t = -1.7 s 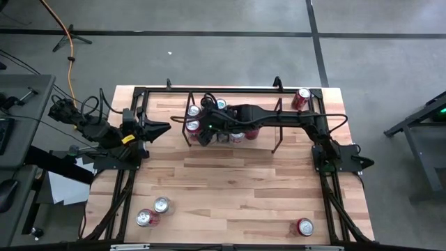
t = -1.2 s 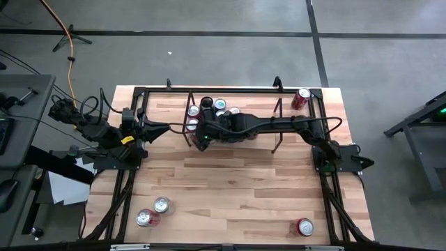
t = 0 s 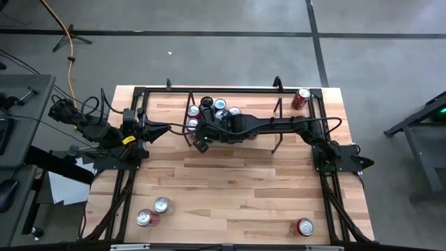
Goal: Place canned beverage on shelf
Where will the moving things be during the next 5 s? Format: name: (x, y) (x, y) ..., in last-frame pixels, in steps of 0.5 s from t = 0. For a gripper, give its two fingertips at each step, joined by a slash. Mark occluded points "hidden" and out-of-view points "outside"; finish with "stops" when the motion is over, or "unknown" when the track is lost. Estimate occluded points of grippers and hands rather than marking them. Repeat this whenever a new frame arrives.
robot's right gripper: (205, 129)/(207, 127) (204, 128)/(204, 128) (203, 122)/(206, 119) (203, 129)/(214, 118) (202, 134)/(214, 121) (202, 132)/(213, 120) (204, 129)/(216, 119) (199, 131)/(210, 120) (200, 130)/(209, 117) (202, 131)/(214, 117) (205, 134)/(216, 120)

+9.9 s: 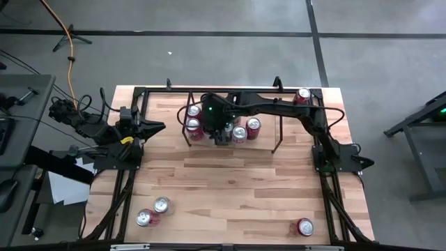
robot's right gripper: (210, 137)/(209, 127) (209, 134)/(210, 124) (206, 132)/(214, 125) (210, 130)/(221, 126) (205, 139)/(209, 127) (210, 133)/(205, 121) (213, 137)/(208, 126) (212, 137)/(207, 126) (212, 138)/(207, 125) (211, 137)/(204, 120) (204, 130)/(206, 113)

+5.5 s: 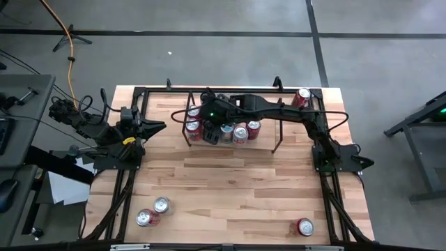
robot's right gripper: (203, 130)/(209, 113) (202, 135)/(209, 118) (205, 129)/(211, 112) (204, 134)/(212, 118) (205, 132)/(212, 119) (206, 134)/(209, 123) (209, 137)/(206, 126) (210, 135)/(206, 122) (210, 134)/(206, 121) (211, 135)/(205, 117) (205, 130)/(205, 111)

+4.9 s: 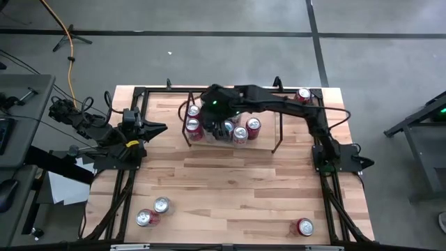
robot's right gripper: (208, 131)/(205, 112) (203, 126)/(216, 116) (199, 127)/(217, 123) (199, 128)/(217, 125) (202, 130)/(215, 128) (202, 131)/(212, 125) (206, 135)/(211, 125) (209, 132)/(213, 122) (211, 129)/(214, 119) stops

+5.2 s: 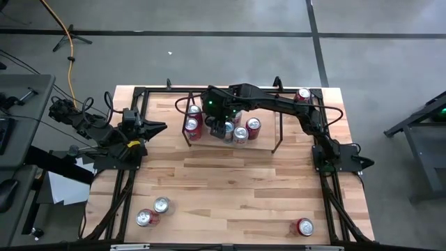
robot's left gripper: (166, 125)/(166, 125) (166, 125)/(166, 125) (166, 125)/(166, 125) (167, 126)/(167, 126) (161, 130)/(161, 130) (171, 135)/(171, 135) (177, 130)/(177, 130) stops
robot's right gripper: (213, 128)/(216, 117) (216, 124)/(218, 113) (220, 120)/(220, 120) (221, 122)/(221, 122) (219, 123)/(219, 123) (216, 125)/(216, 125) (217, 124)/(217, 124) (224, 109)/(224, 109) (244, 105)/(244, 105) (266, 115)/(266, 115) (254, 139)/(254, 139)

